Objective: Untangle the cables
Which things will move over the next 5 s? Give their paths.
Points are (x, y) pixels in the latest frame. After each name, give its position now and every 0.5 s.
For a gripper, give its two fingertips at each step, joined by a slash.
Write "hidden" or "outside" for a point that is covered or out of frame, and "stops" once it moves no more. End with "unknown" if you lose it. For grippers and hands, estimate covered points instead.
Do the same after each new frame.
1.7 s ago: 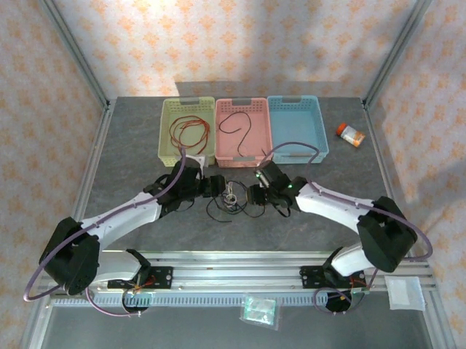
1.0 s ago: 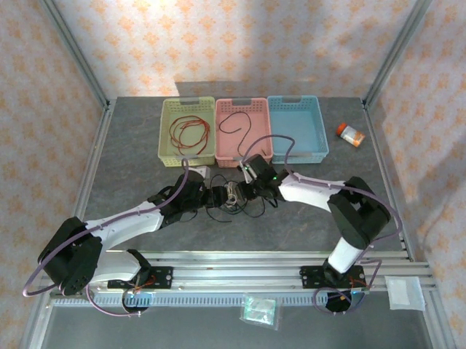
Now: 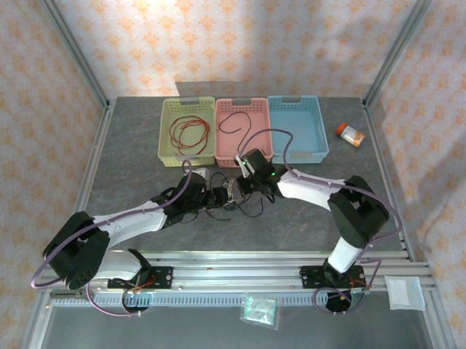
black cable: (229, 191) (231, 187) (233, 184) (240, 169) (249, 146) (255, 130) (256, 124) (243, 131) (234, 135) (235, 140) (235, 140)
robot's left gripper: (209, 196)/(225, 194) (211, 190)/(230, 187) (211, 192)/(230, 188) (211, 193)/(229, 189) (209, 195)/(228, 192) (209, 188)/(229, 185) (195, 171)/(217, 164) (199, 169)/(219, 162) (203, 175)/(221, 167) (207, 177)/(221, 171) (207, 200)/(220, 195)
robot's right gripper: (241, 183)/(242, 182) (242, 179)/(242, 179) (242, 176)/(242, 176) (245, 159)/(245, 159) (263, 132)/(263, 132) (279, 118)/(279, 118) (270, 113)/(270, 113) (249, 119)/(249, 119) (236, 129)/(242, 129) (246, 128)/(256, 129) (246, 174)/(253, 175)

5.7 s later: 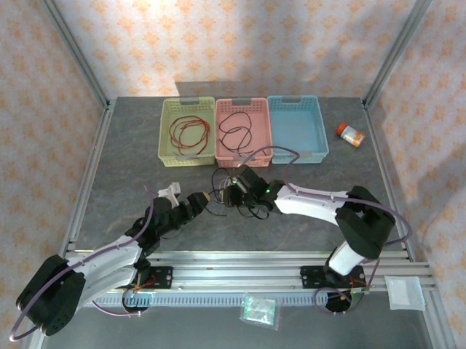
white cable: (226, 190) (226, 190) (226, 190) (226, 189) (226, 187) (228, 178) (233, 165) (245, 156) (253, 157) (250, 165) (243, 168)
robot's left gripper: (199, 204)/(208, 196) (202, 203)/(210, 195) (202, 203)/(210, 195) (203, 196)/(214, 189) (208, 192)/(221, 186) (209, 194)/(223, 188) (212, 192)/(219, 190) (211, 193)/(218, 191) (193, 170)/(210, 168) (198, 157)/(215, 166) (218, 157)/(229, 172)
robot's right gripper: (227, 196)/(235, 196) (222, 194)/(229, 194) (223, 195)/(227, 195) (227, 186)/(227, 186) (225, 176)/(225, 176) (222, 172)/(222, 172) (226, 161)/(226, 161) (242, 144)/(242, 144) (256, 145)/(256, 145) (250, 155)/(250, 155) (240, 161)/(240, 161)

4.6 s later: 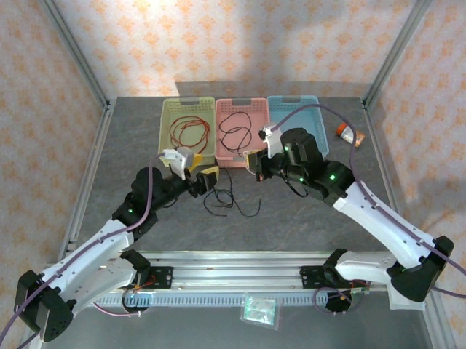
white cable: (250, 163) (241, 170) (236, 173) (236, 172) (237, 171) (236, 169) (234, 167) (234, 166) (233, 166) (234, 167) (244, 169)
robot's left gripper: (203, 157)/(218, 167) (219, 157)/(230, 171) (227, 159)/(234, 170) (229, 159)/(235, 168) (228, 157)/(235, 168) (231, 160)/(236, 168) (232, 162)/(232, 162) (227, 158)/(227, 158) (227, 158)/(227, 158) (226, 158)/(226, 158) (218, 160)/(219, 160)
robot's right gripper: (248, 156)/(248, 156) (239, 162)/(239, 162) (235, 166)/(235, 166) (236, 165)/(236, 165) (238, 163)/(238, 163) (236, 165)/(236, 165) (238, 162)/(238, 162) (258, 151)/(266, 149) (238, 160)/(249, 159) (244, 162)/(244, 162) (256, 165)/(256, 165)

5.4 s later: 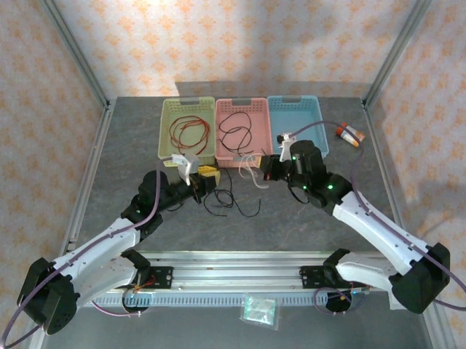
white cable: (252, 170) (249, 174) (246, 174) (245, 171) (244, 172) (242, 168) (243, 164) (248, 158) (254, 153) (273, 150) (278, 155)
robot's left gripper: (216, 169)/(219, 173) (214, 168)/(225, 176) (215, 169)/(227, 177) (221, 168)/(232, 176) (227, 166)/(237, 173) (222, 164)/(229, 167) (211, 176)/(217, 177) (206, 180)/(212, 182) (196, 179)/(202, 180) (169, 175)/(181, 174) (176, 164)/(192, 166)
robot's right gripper: (261, 159)/(261, 159) (260, 159)/(260, 159) (256, 157)/(256, 157) (250, 156)/(250, 156) (247, 159)/(247, 159) (250, 157)/(250, 157) (259, 146)/(259, 146) (283, 133)/(283, 133) (295, 126)/(295, 126) (313, 127)/(313, 127) (294, 130)/(294, 130)

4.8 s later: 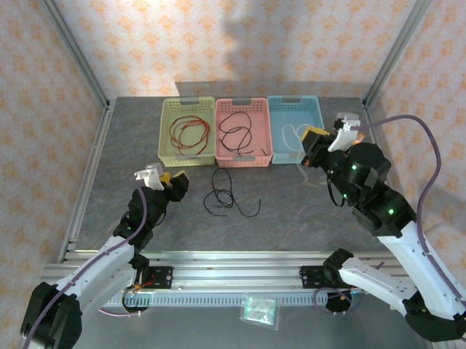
white cable: (300, 149) (244, 163) (250, 172) (229, 175) (232, 173) (236, 172) (236, 162) (235, 152) (233, 155) stops
robot's left gripper: (169, 173)/(183, 172) (190, 145)/(205, 154) (222, 147)/(232, 164) (229, 150)/(238, 165) (232, 154)/(232, 154) (227, 151)/(227, 151) (224, 143)/(224, 143) (222, 139)/(223, 139) stops
robot's right gripper: (307, 129)/(307, 129) (283, 133)/(283, 133) (252, 141)/(252, 141) (249, 144)/(249, 144) (256, 141)/(256, 141) (277, 141)/(287, 139) (256, 156)/(270, 149) (243, 162)/(258, 150) (232, 157)/(241, 148) (220, 146)/(224, 143) (249, 134)/(249, 134)

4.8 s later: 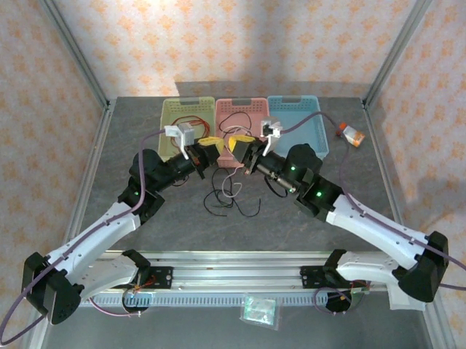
white cable: (234, 158) (233, 153) (282, 141) (279, 118) (282, 102) (299, 105) (293, 100) (296, 114) (295, 129) (293, 137) (293, 137)
robot's left gripper: (223, 140)/(223, 140) (219, 138)/(219, 138) (218, 136)/(228, 144) (200, 134)/(223, 139) (189, 137)/(213, 136) (178, 122)/(204, 116) (180, 145)/(205, 140) (182, 163)/(206, 159) (181, 175)/(204, 168) (184, 172)/(208, 165) (175, 164)/(200, 157)
robot's right gripper: (231, 138)/(232, 138) (278, 129)/(278, 129) (292, 109)/(292, 109) (305, 80)/(305, 80) (303, 64)/(303, 64) (314, 46)/(314, 46) (310, 48)/(310, 48) (311, 79)/(311, 79) (294, 100)/(308, 105) (264, 99)/(278, 102) (233, 137)/(242, 138)

